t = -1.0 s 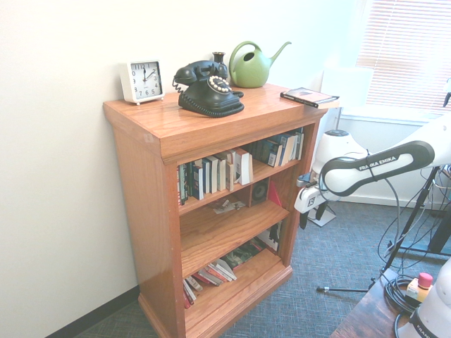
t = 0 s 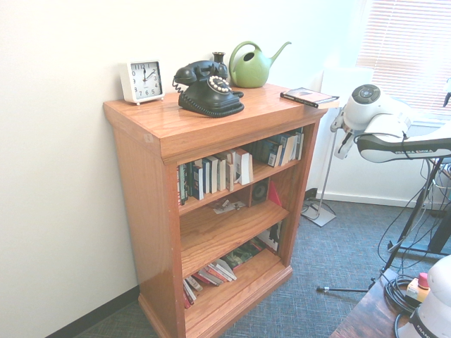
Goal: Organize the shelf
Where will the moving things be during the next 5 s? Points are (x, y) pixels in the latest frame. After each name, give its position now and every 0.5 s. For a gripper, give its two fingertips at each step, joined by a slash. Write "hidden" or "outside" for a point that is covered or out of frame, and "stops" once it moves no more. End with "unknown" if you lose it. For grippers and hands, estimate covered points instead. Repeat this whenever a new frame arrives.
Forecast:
dark-covered paperback book: (309, 98) (309, 98) (309, 98) (309, 98) (309, 98) (309, 98) (308, 98) (320, 100) (335, 104) (322, 127) (302, 156)
robot gripper: (340, 155)/(355, 143) (340, 140)/(346, 115) (328, 136)/(333, 109) (321, 135)/(326, 107) (318, 131)/(323, 104) (318, 126)/(322, 103) (318, 111)/(320, 102) (326, 109)/(329, 104) (336, 110)/(340, 105) (323, 132)/(326, 128) (303, 160)/(307, 156)

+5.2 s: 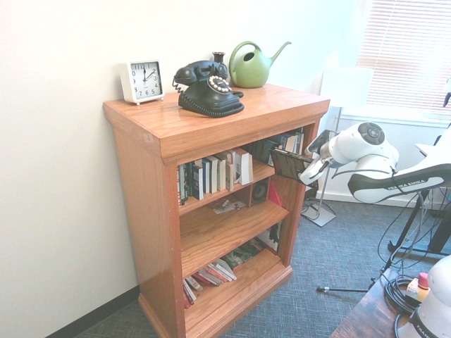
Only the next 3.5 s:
dark-covered paperback book: (294, 168) (279, 172) (273, 170) (267, 168) (261, 167) (257, 165) (253, 163) (254, 164)
robot gripper: (295, 171)/(299, 168) (280, 175)/(283, 171) (273, 172)/(277, 169) (266, 170)/(270, 167) (260, 168)/(264, 165) (255, 167)/(260, 163) (251, 165)/(255, 162) (249, 168)/(262, 158)

